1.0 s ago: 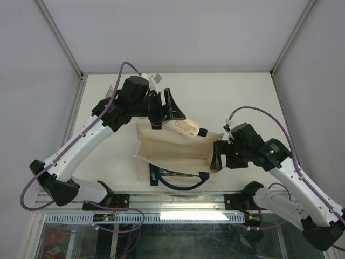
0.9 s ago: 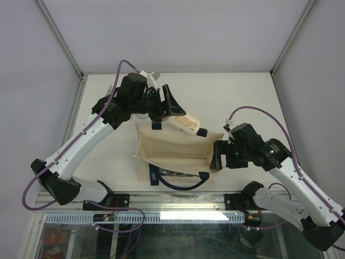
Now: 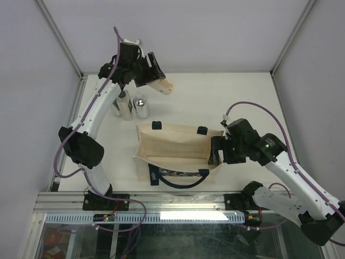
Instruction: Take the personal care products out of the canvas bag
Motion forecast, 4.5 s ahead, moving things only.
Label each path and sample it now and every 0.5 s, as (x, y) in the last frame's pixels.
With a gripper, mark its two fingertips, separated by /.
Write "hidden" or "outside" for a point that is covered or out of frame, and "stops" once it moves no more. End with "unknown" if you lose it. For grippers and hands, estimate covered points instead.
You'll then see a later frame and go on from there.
cream lotion bottle: (160, 85) (159, 100) (157, 105) stops
robot's left gripper: (152, 81)/(164, 76) (153, 97)/(166, 96) (151, 101)/(164, 101) (151, 104)/(164, 105) (149, 103)/(165, 104) (149, 95)/(167, 95) (145, 80)/(166, 78) (123, 72)/(145, 70) (84, 57)/(110, 54) (71, 57)/(99, 53)
robot's right gripper: (209, 162)/(226, 161) (210, 162)/(227, 160) (211, 161)/(229, 160) (212, 161)/(229, 160) (212, 160)/(229, 159) (212, 158)/(229, 156) (212, 154)/(230, 152) (213, 128)/(234, 125) (231, 93)/(255, 92) (235, 88)/(260, 87)

